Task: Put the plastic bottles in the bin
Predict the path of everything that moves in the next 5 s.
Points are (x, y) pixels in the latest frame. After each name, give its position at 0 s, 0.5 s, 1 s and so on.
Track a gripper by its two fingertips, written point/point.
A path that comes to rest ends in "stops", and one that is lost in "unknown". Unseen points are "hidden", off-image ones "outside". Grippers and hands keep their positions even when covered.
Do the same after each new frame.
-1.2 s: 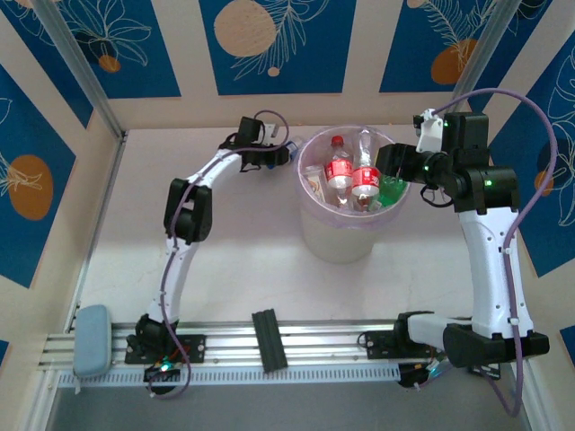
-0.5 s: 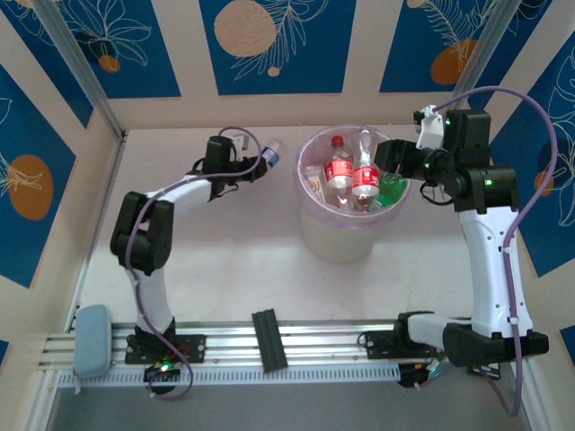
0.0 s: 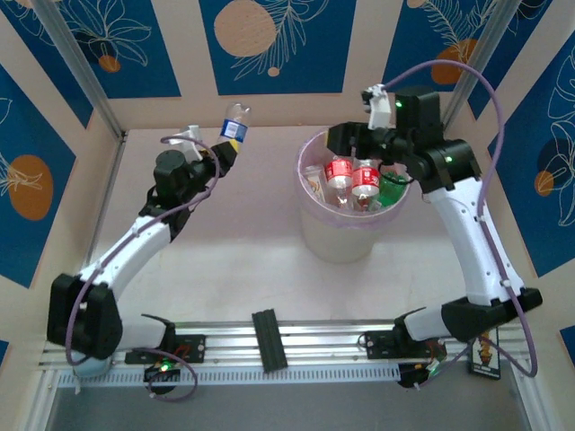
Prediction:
clear bottle with blue label: (234, 131) (248, 136) (259, 141) (261, 138) (266, 130) (331, 106) (338, 121) (328, 144) (331, 151) (329, 156) (327, 161)
robot's left gripper: (222, 147)/(233, 144) (235, 152)/(246, 151) (244, 157)/(256, 156) (247, 154)/(258, 154) (243, 146)/(266, 147) (248, 141)/(272, 142) (282, 159)/(299, 159) (292, 159)/(306, 159) stops
robot's right gripper: (328, 137)/(346, 137) (257, 119)/(281, 116) (255, 120)/(278, 118) (257, 121)/(275, 121) (263, 114)/(278, 114) (344, 74)/(362, 75) (338, 111)/(356, 109) (326, 131)/(343, 130) (327, 135)/(354, 134) (348, 121)/(367, 119) (326, 142)/(340, 141)

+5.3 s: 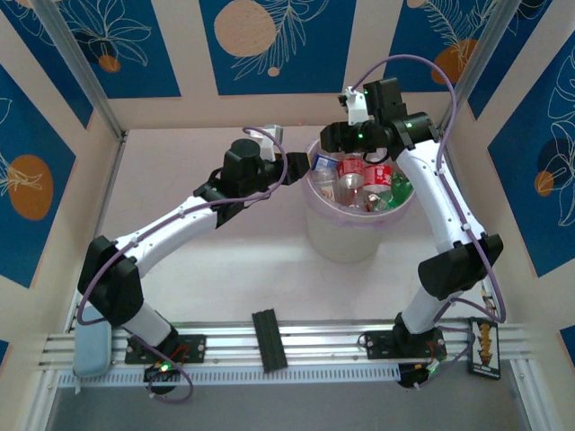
clear bottle with blue label: (326, 164) (326, 164) (325, 160) (325, 159) (325, 159) (309, 161) (267, 167) (255, 169) stops
white bin with plastic liner: (355, 193) (356, 192) (355, 192) (356, 192) (356, 192) (342, 192) (303, 191) (292, 191) stops
red-label bottle with red cap: (351, 173) (351, 173) (348, 173) (347, 173) (348, 173) (332, 174) (294, 175) (282, 175) stops
clear bottle with red label: (377, 169) (377, 168) (373, 169) (373, 169) (373, 169) (357, 168) (316, 164) (304, 162) stops
green plastic bottle: (397, 191) (398, 191) (397, 191) (397, 191) (397, 191) (381, 190) (342, 180) (331, 177) stops
robot's left gripper: (295, 157)/(309, 158) (295, 157)/(309, 158) (296, 157)/(309, 158) (296, 156)/(310, 157) (289, 155)/(308, 156) (215, 140)/(243, 139) (181, 182)/(212, 177) (166, 202)/(200, 197) (159, 215)/(192, 213) (164, 207)/(196, 206) (166, 204)/(197, 204)
robot's right gripper: (324, 141)/(340, 140) (363, 118)/(387, 118) (376, 149)/(397, 152) (382, 141)/(405, 145) (401, 157)/(420, 163) (381, 159)/(397, 165) (333, 149)/(347, 154) (338, 129)/(368, 137) (368, 192)/(398, 196) (364, 209)/(393, 210) (368, 201)/(397, 202)

